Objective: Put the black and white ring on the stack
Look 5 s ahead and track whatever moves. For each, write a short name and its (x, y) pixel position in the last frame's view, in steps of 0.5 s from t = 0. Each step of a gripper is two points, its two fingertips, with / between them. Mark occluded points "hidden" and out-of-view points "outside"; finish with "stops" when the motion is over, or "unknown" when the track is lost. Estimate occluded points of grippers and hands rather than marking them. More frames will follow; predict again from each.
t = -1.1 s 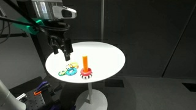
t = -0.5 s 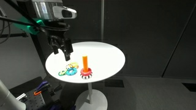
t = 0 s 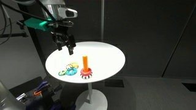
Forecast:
gripper: (71, 54)/(61, 50) (72, 49)/(63, 47) (71, 52)/(64, 49) (70, 56)/(64, 53) (70, 58)/(64, 55) (69, 64)/(64, 60) (69, 65)/(64, 61) (70, 67)/(66, 62) (71, 68)/(67, 64) (71, 69)/(67, 65) (71, 69)/(68, 66)

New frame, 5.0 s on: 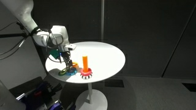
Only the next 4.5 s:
black and white striped ring: (69, 67) (70, 66) (71, 61) (76, 55) (82, 53) (84, 53) (84, 57) (85, 64) (85, 71) (85, 71)
gripper: (71, 69)/(68, 66) (72, 69)/(69, 66) (72, 63)/(70, 60) (78, 57)/(75, 55) (84, 55)/(81, 52) (85, 55)/(82, 53) (84, 59)/(81, 56) (83, 60)/(79, 56) (80, 56)/(75, 52) (77, 51)/(71, 47)

